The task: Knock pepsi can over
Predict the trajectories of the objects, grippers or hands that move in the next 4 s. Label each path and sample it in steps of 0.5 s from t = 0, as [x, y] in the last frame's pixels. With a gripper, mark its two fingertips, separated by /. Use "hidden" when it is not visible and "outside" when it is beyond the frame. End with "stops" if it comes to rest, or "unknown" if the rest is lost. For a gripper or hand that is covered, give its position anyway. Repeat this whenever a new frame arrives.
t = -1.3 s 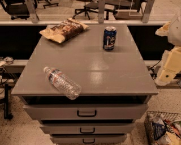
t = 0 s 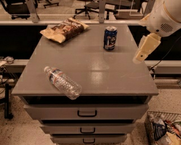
blue pepsi can: [110, 39] [110, 39] [110, 39] [110, 39] [110, 39] [105, 41] [92, 50] [87, 51] [85, 51]
robot gripper: [137, 61]/[140, 23] [126, 51]/[134, 18] [118, 47]/[129, 20] [112, 47]/[124, 25] [110, 50]/[122, 30] [102, 53]/[112, 33] [94, 56]/[100, 33] [93, 54]/[97, 29] [101, 46]/[105, 21]

